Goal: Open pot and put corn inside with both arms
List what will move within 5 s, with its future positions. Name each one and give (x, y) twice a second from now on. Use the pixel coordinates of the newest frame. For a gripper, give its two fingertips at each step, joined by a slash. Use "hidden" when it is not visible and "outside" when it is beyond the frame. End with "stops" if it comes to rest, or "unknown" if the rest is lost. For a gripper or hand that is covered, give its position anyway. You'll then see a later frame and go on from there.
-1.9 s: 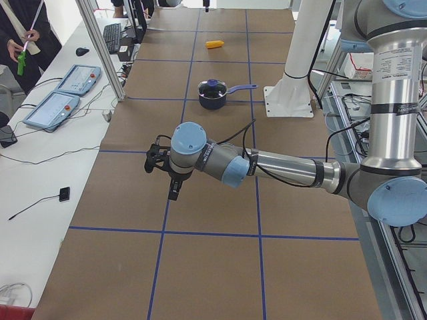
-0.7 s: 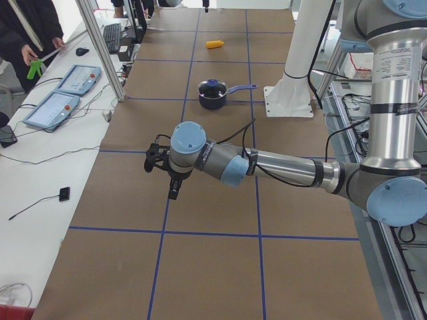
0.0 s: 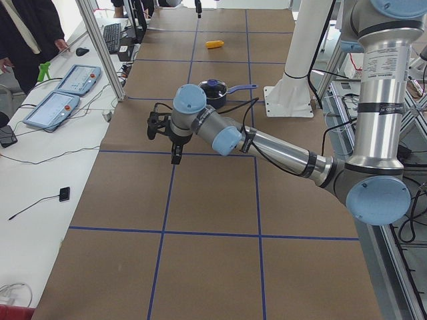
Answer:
robot's left gripper: (175, 159)/(177, 138) (198, 110)/(196, 93) (220, 86)/(216, 73) (220, 82)/(216, 70) (215, 83)/(211, 73) (210, 84)/(207, 75) (207, 87)/(206, 77) (209, 88)/(209, 79) (214, 89)/(214, 80) stops
robot's right gripper: (200, 20)/(198, 14) (200, 30)/(199, 25) (207, 39)/(205, 33) (210, 41)/(209, 35) (213, 45)/(212, 39) stops

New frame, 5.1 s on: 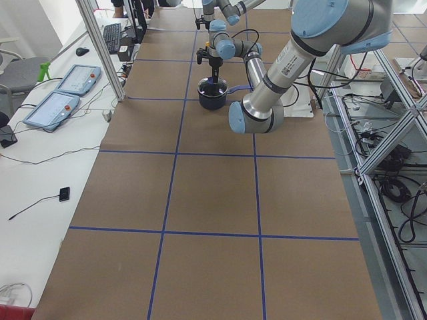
glass lid with blue knob: (212, 85) (212, 83) (212, 83) (209, 99) (205, 116) (202, 131) (200, 144) (197, 156) (195, 167) (193, 178) (192, 180)
yellow corn cob: (214, 44) hidden hidden hidden hidden (199, 36) (201, 44) (205, 51) (210, 58) (214, 65) (215, 66)
robot's left gripper: (215, 87)/(215, 81) (216, 84)/(216, 77) (214, 83)/(214, 77) (210, 94)/(212, 88) (207, 113)/(210, 106) (203, 134)/(206, 127) (199, 152)/(204, 144) (194, 169)/(199, 161) (192, 179)/(198, 170) (191, 182)/(197, 173) (191, 183)/(197, 174)
robot's right gripper: (214, 47)/(212, 40) (214, 48)/(212, 42) (213, 47)/(213, 44) (210, 46)/(209, 43) (200, 36)/(200, 34) (196, 39)/(197, 37) (199, 51)/(200, 48) (205, 61)/(207, 58) (210, 67)/(212, 63) stops

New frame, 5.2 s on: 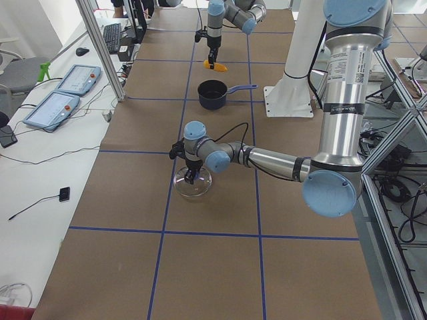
yellow corn cob: (216, 66) (216, 72) (216, 77) (214, 83) (212, 89) (211, 92) stops
robot's left gripper: (191, 184)/(197, 174) (191, 183)/(197, 173) (189, 180)/(198, 167) (191, 177)/(200, 163) (191, 177)/(200, 162) (191, 177)/(200, 162) (183, 177)/(192, 161) (170, 183)/(182, 166) (164, 198)/(178, 180) (162, 204)/(176, 186) (163, 206)/(177, 187)
robot's right gripper: (212, 70)/(214, 66) (213, 74)/(215, 70) (212, 82)/(213, 77) (207, 88)/(209, 83) (207, 88)/(209, 83) (204, 84)/(207, 76) (190, 52)/(192, 46) (191, 31)/(189, 25) (196, 18)/(193, 13) (197, 13)/(194, 9) (199, 10)/(196, 6)

